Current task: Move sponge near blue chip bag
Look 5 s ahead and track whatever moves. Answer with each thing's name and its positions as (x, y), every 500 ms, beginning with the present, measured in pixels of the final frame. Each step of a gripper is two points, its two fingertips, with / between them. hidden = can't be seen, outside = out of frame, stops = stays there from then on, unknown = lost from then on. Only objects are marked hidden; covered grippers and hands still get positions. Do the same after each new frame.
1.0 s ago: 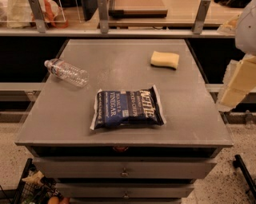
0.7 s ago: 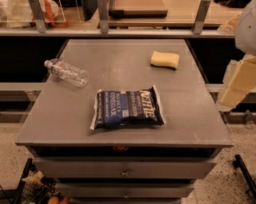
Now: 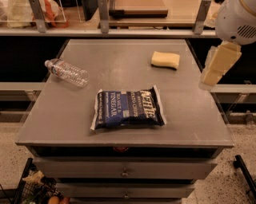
robot gripper: (204, 87)/(205, 23) (195, 81)/(199, 23) (186, 75)/(193, 23) (174, 72)/(185, 27) (163, 69)/(178, 30) (157, 71)/(172, 38) (154, 73)/(168, 44) (154, 71)/(162, 52) (154, 70)/(158, 59) (154, 70)/(158, 59) (153, 66)/(156, 54)

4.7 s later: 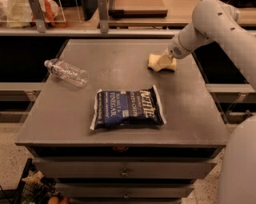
yellow sponge: (162, 63) (160, 56) (157, 49) (156, 46) (160, 57) (169, 67) (174, 71) (177, 73) (176, 74) (174, 73) (175, 87)
robot gripper: (154, 70)/(158, 59) (153, 64)/(156, 52) (151, 57)/(154, 45) (151, 56)/(153, 43) (156, 67)/(157, 53) (164, 77)/(165, 62) (168, 82)/(169, 66) (171, 84)/(172, 68) (170, 85)/(171, 68) (168, 84)/(169, 67) (167, 88)/(174, 51)

